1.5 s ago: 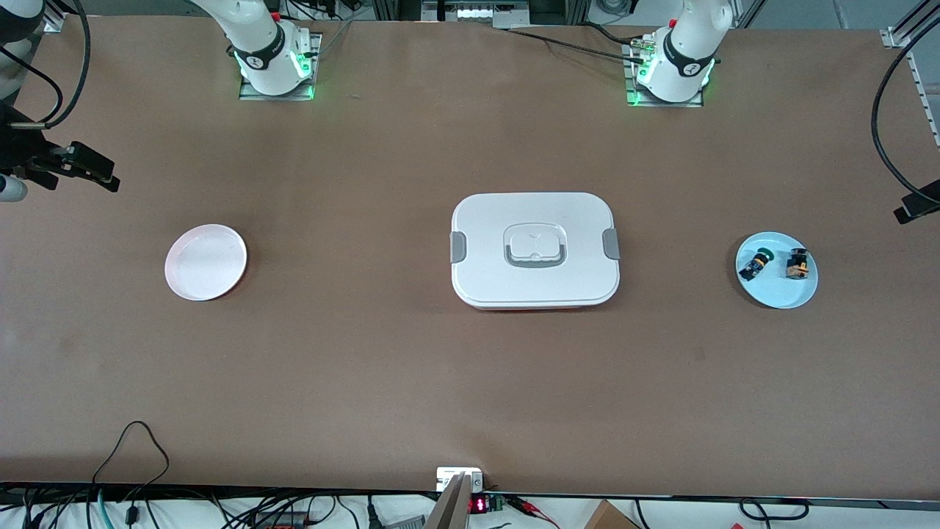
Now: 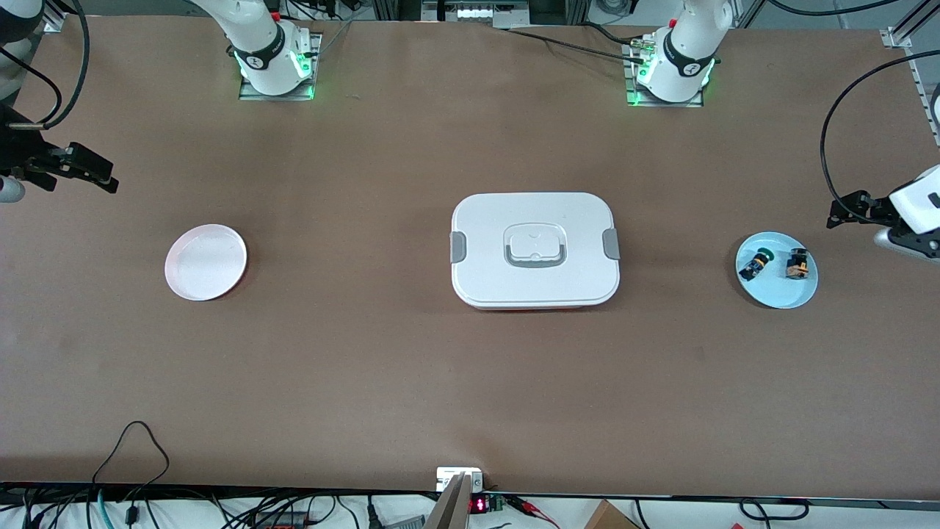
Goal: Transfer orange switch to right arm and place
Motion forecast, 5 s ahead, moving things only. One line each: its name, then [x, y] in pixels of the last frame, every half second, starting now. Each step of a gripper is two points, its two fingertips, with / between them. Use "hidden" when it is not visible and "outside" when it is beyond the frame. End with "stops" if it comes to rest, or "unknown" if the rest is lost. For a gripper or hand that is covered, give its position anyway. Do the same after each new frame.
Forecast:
orange switch: [797, 264] [797, 264] [797, 264] [797, 264] [797, 264] [797, 264] [797, 266] [796, 269] [795, 269] [783, 264] [731, 255]
robot's left gripper: [830, 225]/[880, 239] [822, 215]/[853, 249] [815, 230]/[816, 270] [816, 234]/[809, 269] [810, 242]/[802, 277] [807, 249]/[801, 284] [805, 254]/[800, 288] [802, 260]/[798, 286] [804, 262]/[800, 287] [783, 252]/[782, 279] [740, 240]/[741, 269]
robot's right gripper: [56, 186]/[113, 188] [51, 191]/[108, 194] [50, 192]/[108, 194] [53, 195]/[110, 197] [53, 195]/[110, 198] [53, 195]/[110, 198] [53, 196]/[111, 199] [56, 202]/[112, 205] [45, 202]/[103, 205] [53, 199]/[112, 201] [75, 211]/[130, 213]

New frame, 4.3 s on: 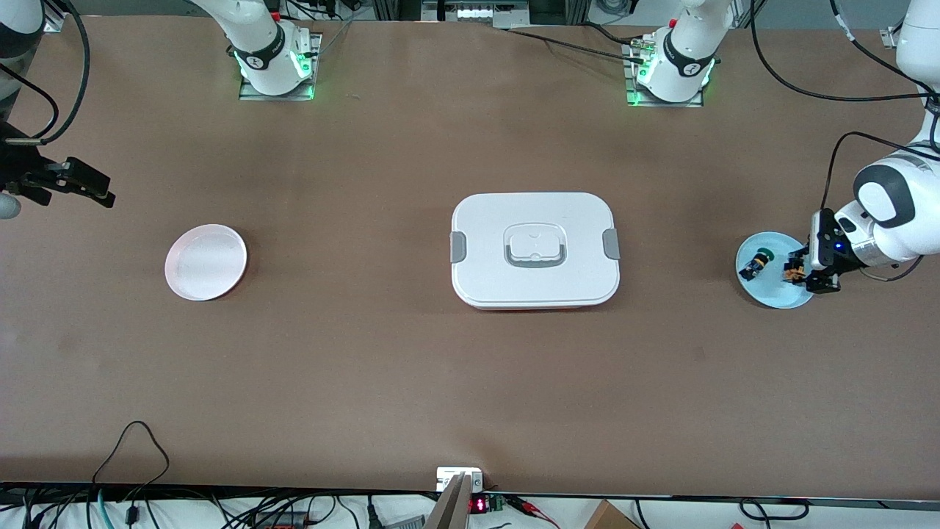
orange switch: [795, 267] [761, 259] [683, 249] [598, 227] [530, 205] [476, 188] [423, 172] [398, 166] stops
robot's left gripper: [797, 257]/[796, 284] [761, 246]/[763, 274] [689, 235]/[689, 266] [599, 215]/[597, 252] [508, 173]/[504, 215] [428, 158]/[430, 201] [396, 141]/[400, 186] [396, 146]/[400, 190] stops
robot's right gripper: [50, 200]/[109, 203] [62, 205]/[119, 208] [108, 211]/[156, 209] [198, 203]/[225, 193] [268, 197]/[267, 192] [304, 197]/[295, 196] [346, 193]/[336, 192] [373, 185]/[362, 188] [395, 179]/[386, 182] [398, 177]/[390, 180] [402, 175]/[395, 178]

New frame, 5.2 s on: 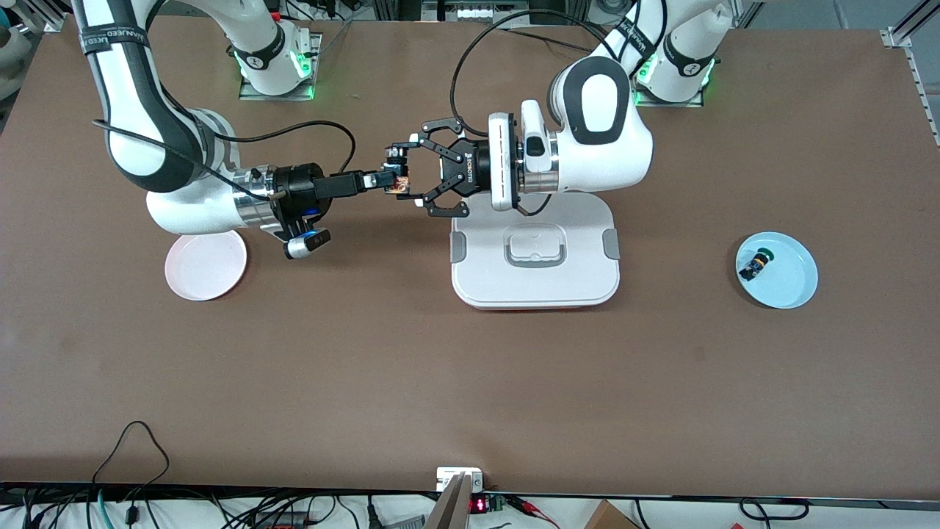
orange switch: [397, 170] [397, 170] [397, 170] [397, 170] [394, 179] [379, 183] [354, 186] [313, 191] hidden hidden hidden
robot's left gripper: [393, 150]/[397, 195] [393, 150]/[397, 195] [393, 150]/[397, 195] [395, 142]/[401, 203] [440, 191]/[452, 251] [599, 287]/[617, 343] [727, 317]/[754, 361] [802, 295]/[842, 338] [850, 259]/[896, 297] [862, 232]/[913, 262] [843, 214]/[896, 230]
robot's right gripper: [402, 175]/[395, 177] [407, 175]/[403, 177] [407, 176]/[403, 177] [407, 176]/[403, 177] [405, 180]/[401, 180] [391, 187]/[388, 187] [359, 192]/[361, 189] [303, 198]/[309, 191] [222, 214]/[232, 204] [180, 243]/[188, 229] [178, 259]/[184, 244]

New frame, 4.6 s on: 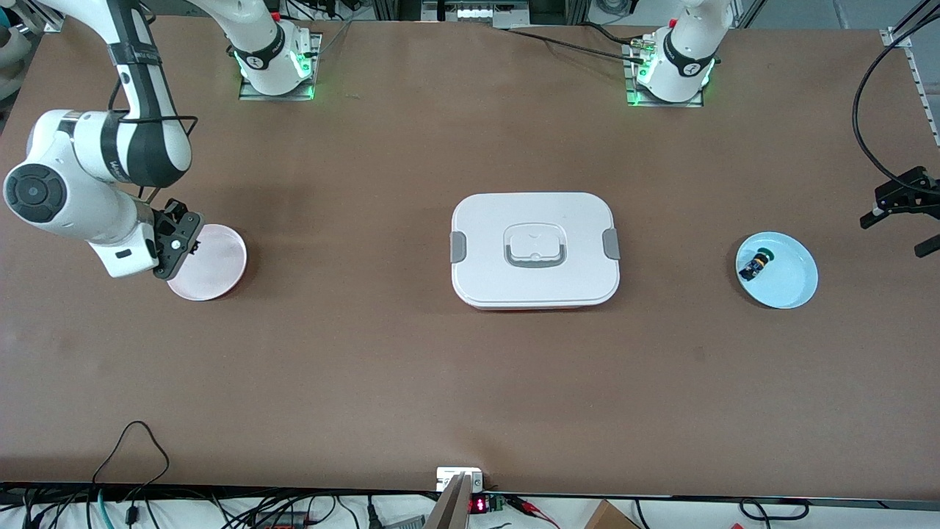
robot's left gripper: [862, 226]/[913, 253] [833, 209]/[888, 221] [813, 202]/[869, 199] [814, 202]/[868, 194] [813, 207]/[867, 199] [807, 208]/[860, 200] stops
robot's right gripper: [179, 251]/[187, 237] [177, 260]/[182, 246] [191, 262]/[196, 249] [197, 266]/[202, 253] [200, 267]/[204, 255] [191, 275]/[203, 245] [162, 274]/[189, 240] [144, 256]/[185, 234] [161, 225]/[203, 222] [52, 210]/[109, 212] [36, 185]/[91, 194]

